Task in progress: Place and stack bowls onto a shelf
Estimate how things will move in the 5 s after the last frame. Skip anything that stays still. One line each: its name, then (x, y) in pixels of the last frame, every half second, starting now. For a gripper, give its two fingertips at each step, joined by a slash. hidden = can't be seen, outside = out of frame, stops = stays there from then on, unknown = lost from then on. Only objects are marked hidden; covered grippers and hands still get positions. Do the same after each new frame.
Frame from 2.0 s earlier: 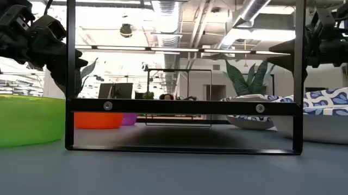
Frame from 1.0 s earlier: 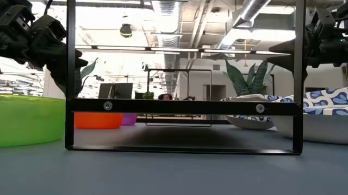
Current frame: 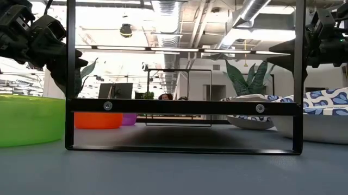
blue-patterned paper bowl: (253, 108) (253, 108) (253, 108) (253, 108) (253, 108) (253, 108) (253, 108) (253, 108) (254, 106) (241, 96) (207, 74)
robot's left gripper: (86, 64)/(81, 57) (89, 65)/(86, 57) (92, 67)/(92, 57) (94, 67)/(95, 58) (96, 58)/(96, 48) outside (106, 13)/(105, 2) (111, 26)/(111, 9) (112, 35)/(113, 17) (112, 38)/(113, 20) (110, 42)/(112, 25)
robot's right gripper: (268, 53)/(266, 63) (268, 53)/(266, 63) (268, 53)/(266, 63) (267, 52)/(266, 63) (273, 17)/(269, 30) (259, 21)/(259, 29) (248, 46)/(244, 51) (258, 86)/(254, 85) (257, 102)/(256, 99) (251, 80)/(251, 80) (209, 49)/(209, 49)

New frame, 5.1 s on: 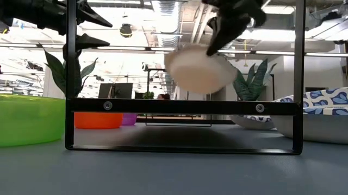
blue-patterned paper bowl: (201, 69) (191, 82) (182, 94) (177, 98) stops
blue-patterned paper bowl: (253, 116) (253, 116) (253, 116) (253, 116) (253, 116) (253, 116) (253, 116) (253, 116) (251, 116) (252, 107) (253, 98)
robot's left gripper: (110, 43)/(112, 27) (110, 52)/(114, 37) (112, 56)/(116, 41) (112, 55)/(116, 39) (114, 50)/(118, 34) (114, 51)/(118, 34) (114, 52)/(117, 36) stops
robot's right gripper: (206, 54)/(206, 54) (194, 84)/(194, 83) (191, 91)/(190, 91) (190, 80)/(186, 76) (248, 44)/(252, 47) (291, 83)/(307, 86) (288, 98)/(305, 101) (280, 105)/(297, 107) (276, 114)/(289, 115) (285, 117)/(285, 117) (276, 101)/(277, 101)

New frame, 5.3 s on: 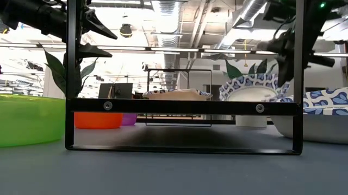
blue-patterned paper bowl: (254, 93) (243, 44) (203, 48) (186, 58) (183, 72) (180, 85) (179, 92) stops
robot's right gripper: (278, 86)/(279, 86) (258, 46)/(259, 47) (222, 48)/(222, 49) (207, 69)/(208, 69) (202, 83)/(203, 83) (202, 84)/(204, 86) (199, 82)/(206, 88) (205, 73)/(214, 81) (290, 78)/(296, 83) (322, 83)/(326, 85) (331, 91)/(335, 93)

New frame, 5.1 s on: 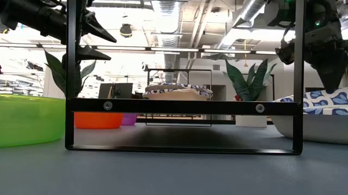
blue-patterned paper bowl: (318, 110) (294, 86) (269, 62) (228, 42) (190, 61) (179, 76) (178, 84) (178, 89) stops
robot's right gripper: (332, 91)/(334, 92) (335, 91)/(336, 91) (308, 56)/(308, 56) (246, 31)/(246, 31) (211, 53)/(211, 53) (202, 67)/(202, 67) (201, 74)/(202, 76) (199, 72)/(205, 79) (226, 55)/(232, 64) (287, 82)/(291, 86) (313, 102)/(315, 105)

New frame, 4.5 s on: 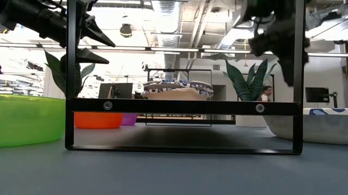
blue-patterned paper bowl: (316, 125) (316, 125) (316, 125) (316, 125) (316, 125) (316, 120) (315, 125) (313, 125) (311, 125) (266, 85) (218, 47)
robot's right gripper: (287, 82)/(291, 86) (313, 102)/(315, 105) (310, 111)/(312, 112) (307, 112)/(308, 113) (307, 111)/(307, 113) (306, 112)/(306, 112) (306, 104)/(307, 106) (314, 115)/(314, 117) (317, 117)/(317, 118) (296, 75)/(296, 75) (229, 42)/(229, 42)

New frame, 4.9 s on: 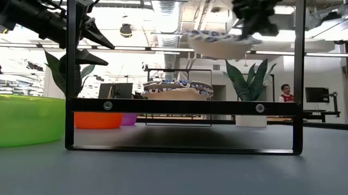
blue-patterned paper bowl: (222, 45) (205, 56) (188, 67) (178, 79) (178, 84) (178, 84) (178, 84) (178, 84) (178, 84) (180, 84) (180, 82)
robot's left gripper: (109, 62)/(114, 48) (109, 62)/(114, 49) (109, 63)/(114, 49) (109, 63)/(114, 49) (109, 63)/(114, 49) (109, 63)/(115, 49) (122, 38)/(125, 23) (137, 72)/(143, 62) (142, 70)/(144, 66) (147, 77)/(147, 77) (148, 60)/(148, 60)
robot's right gripper: (240, 41)/(240, 42) (205, 59)/(205, 59) (199, 69)/(200, 70) (195, 67)/(198, 70) (194, 57)/(199, 63) (193, 46)/(196, 51) (196, 73)/(199, 77) (197, 76)/(200, 79) (200, 79)/(203, 81) (205, 87)/(207, 89) (206, 88)/(208, 90)

